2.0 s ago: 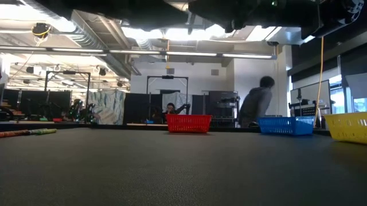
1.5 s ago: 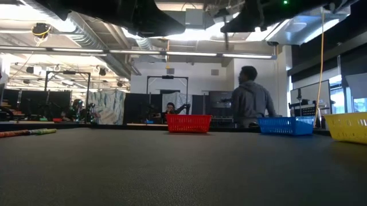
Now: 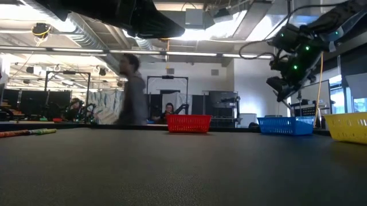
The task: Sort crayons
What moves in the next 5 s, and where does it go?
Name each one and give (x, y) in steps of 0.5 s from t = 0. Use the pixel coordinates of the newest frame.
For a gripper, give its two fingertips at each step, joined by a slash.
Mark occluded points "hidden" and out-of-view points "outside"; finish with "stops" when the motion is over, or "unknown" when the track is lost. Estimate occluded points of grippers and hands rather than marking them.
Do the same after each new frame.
left gripper: (185, 29)/(183, 33) (185, 31)/(183, 34) (185, 31)/(183, 34) (186, 28)/(184, 32) (184, 32)/(182, 36) (182, 38)/(180, 41) (143, 61)/(141, 63) (105, 84)/(101, 84) (67, 107)/(62, 105) (57, 123)/(54, 121) (53, 133)/(50, 131)
right gripper: (278, 101)/(280, 100) (282, 115)/(285, 114) (282, 118)/(291, 118) (260, 93)/(268, 94) (238, 67)/(242, 65) (216, 43)/(217, 37) (215, 46)/(217, 39) (215, 49)/(217, 42) (214, 52)/(216, 45) stops

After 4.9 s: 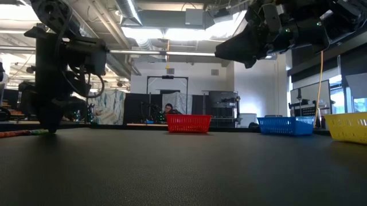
yellow crayon: (42, 132) (42, 132) (44, 132) (43, 132) (42, 133) (42, 133) (42, 133) (54, 133) (75, 132) (78, 132) (82, 132)
left gripper: (53, 133)/(50, 131) (54, 133)/(52, 132) (62, 134)/(60, 132) (53, 129)/(55, 127) (44, 125)/(51, 123) (35, 131)/(46, 127) (34, 137)/(44, 132) (49, 131)/(57, 128) (71, 121)/(79, 120) (76, 128)/(83, 125) (81, 135)/(87, 130)

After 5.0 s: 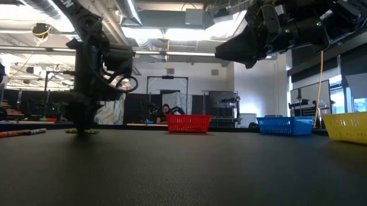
yellow crayon: (82, 132) (82, 132) (109, 116) (173, 71) (183, 37) (184, 32) (186, 31) (207, 40) (231, 53) (264, 70) hidden
left gripper: (81, 135)/(87, 130) (82, 135)/(84, 132) (112, 117)/(111, 115) (175, 71)/(174, 72) (183, 35)/(182, 38) (187, 27)/(186, 30) (189, 26)/(188, 31) (187, 39)/(185, 43) (185, 49)/(183, 53) stops
right gripper: (215, 55)/(216, 48) (214, 53)/(215, 45) (217, 63)/(216, 54) (216, 61)/(216, 51) (208, 44)/(210, 33) (186, 26)/(185, 15) (182, 19)/(182, 15) (201, 34)/(202, 31) (224, 50)/(226, 48) (263, 70)/(266, 68) (303, 88)/(307, 85)

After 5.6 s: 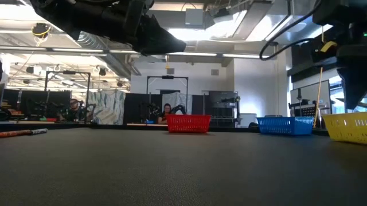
gray-wrapped blue crayon: (37, 132) (37, 132) (37, 132) (37, 132) (37, 132) (46, 133) (47, 133) (47, 133) (46, 133) (49, 132) (104, 107)
left gripper: (186, 44)/(184, 49) (153, 71)/(150, 73) (104, 94)/(101, 94) (53, 118)/(64, 116) (44, 132)/(48, 130) (55, 135)/(57, 132) (57, 127)/(60, 125) (54, 127)/(57, 124) (49, 133)/(51, 130) (49, 134)/(51, 131) (106, 107)/(105, 106)
right gripper: (350, 109)/(356, 105) (303, 82)/(306, 78) (263, 55)/(263, 50) (251, 70)/(249, 68) (246, 72)/(244, 69) (246, 72)/(244, 69) (246, 72)/(244, 69) (246, 71)/(243, 68) (245, 70)/(242, 67) (244, 70)/(242, 66) (243, 71)/(240, 65)

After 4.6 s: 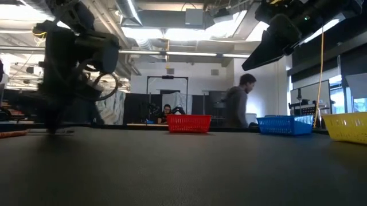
gray-wrapped blue crayon: (50, 131) (117, 101) (183, 61) (196, 34) (200, 35) (218, 51) (247, 75) (278, 98) (280, 109) hidden hidden
left gripper: (51, 133)/(53, 130) (120, 101)/(118, 100) (186, 58)/(185, 60) (199, 27)/(197, 30) (199, 26)/(197, 30) (194, 40)/(192, 44) (192, 45)/(189, 50) (192, 45)/(189, 50) (192, 45)/(189, 50) (188, 50)/(185, 54) (108, 93)/(114, 87)
right gripper: (244, 70)/(241, 66) (243, 71)/(239, 65) (216, 58)/(215, 53) (194, 16)/(196, 6) (194, 19)/(195, 15) (211, 41)/(213, 38) (238, 70)/(240, 68) (268, 94)/(270, 93) (273, 100)/(281, 97) (263, 95)/(276, 96) (225, 72)/(228, 71)

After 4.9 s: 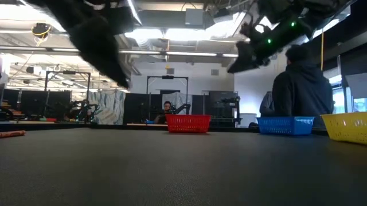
red-orange crayon: (9, 134) (9, 134) (9, 134) (11, 132) (42, 113) (125, 76) (150, 83) (175, 90) (176, 94) hidden hidden
left gripper: (127, 88)/(131, 81) (33, 113)/(45, 109) (17, 127)/(25, 123) (8, 136)/(13, 132) (43, 115)/(45, 112) (128, 76)/(127, 75) (154, 82)/(152, 83) (179, 88)/(177, 90) (179, 93)/(177, 95) (180, 93)/(169, 94) (169, 89)/(161, 91)
right gripper: (228, 72)/(232, 72) (214, 72)/(212, 69) (214, 72)/(212, 69) (213, 73)/(211, 69) (211, 71)/(208, 65) (206, 64)/(205, 56) (205, 63)/(204, 55) (204, 62)/(203, 54) (204, 62)/(203, 54) (205, 64)/(203, 55) (206, 65)/(204, 57)

